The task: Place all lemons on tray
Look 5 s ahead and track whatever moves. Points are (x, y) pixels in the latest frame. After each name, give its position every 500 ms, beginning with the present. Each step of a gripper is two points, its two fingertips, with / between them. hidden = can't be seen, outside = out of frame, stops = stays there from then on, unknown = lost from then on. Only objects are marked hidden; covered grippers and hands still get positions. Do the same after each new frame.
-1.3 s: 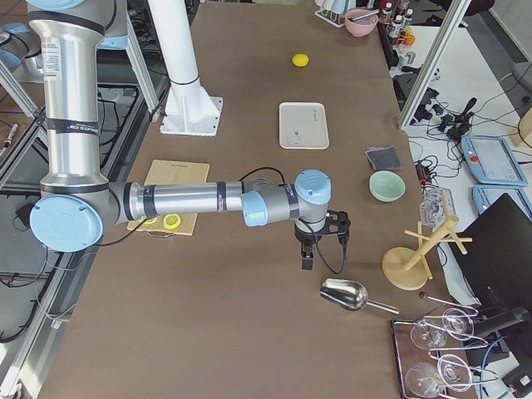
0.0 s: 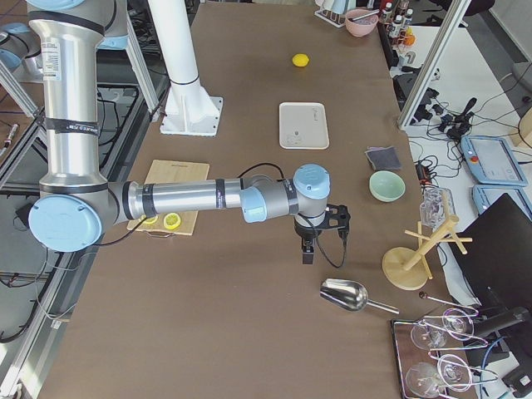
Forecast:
yellow lemon: (300, 60) (300, 60) (300, 60) (300, 60) (300, 60) (301, 61) (301, 62) (300, 68) (300, 73) (299, 81) (298, 91)
robot's left gripper: outside/(308, 4) (308, 12)/(305, 19) (303, 34)/(300, 42) (301, 45)/(298, 53) (299, 52)/(295, 61) (298, 59)/(294, 66) (300, 63)/(296, 70) (303, 64)/(299, 70) (301, 70)/(299, 76) (298, 86)/(295, 92) (298, 98)/(295, 104)
robot's right gripper: (306, 233)/(307, 259) (306, 223)/(306, 249) (303, 218)/(304, 244) (299, 218)/(301, 243) (297, 218)/(298, 243) (295, 217)/(297, 242) (294, 214)/(297, 238) (292, 201)/(295, 224) (286, 199)/(288, 220) (278, 199)/(279, 219) (275, 198)/(277, 217)

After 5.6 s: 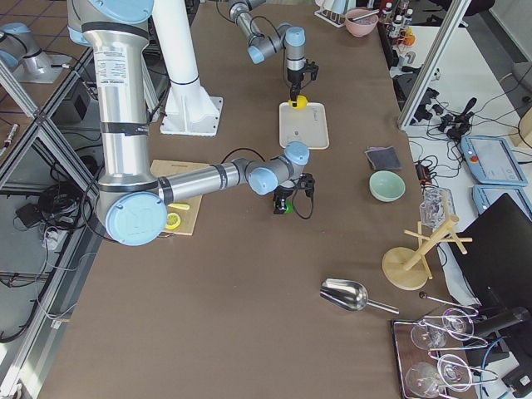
yellow lemon: (298, 102) (298, 108) hidden hidden hidden hidden (296, 114) stops
green lemon: (283, 206) (296, 187) (301, 158) (302, 144) (300, 140) (298, 137) stops
robot's left gripper: (297, 105)/(294, 112) (300, 99)/(297, 109) (310, 77)/(306, 86) (318, 64)/(313, 73) (318, 64)/(313, 73) (318, 60)/(313, 69) (319, 37)/(315, 46) (311, 17)/(305, 24) (307, 11)/(303, 19) stops
robot's right gripper: (276, 202)/(277, 212) (287, 185)/(289, 196) (296, 152)/(297, 161) (292, 133)/(293, 141) (294, 131)/(294, 140) (307, 131)/(307, 146) (322, 170)/(326, 189) (311, 228)/(317, 253) (294, 259)/(297, 287) (293, 257)/(297, 285) (287, 254)/(293, 281)

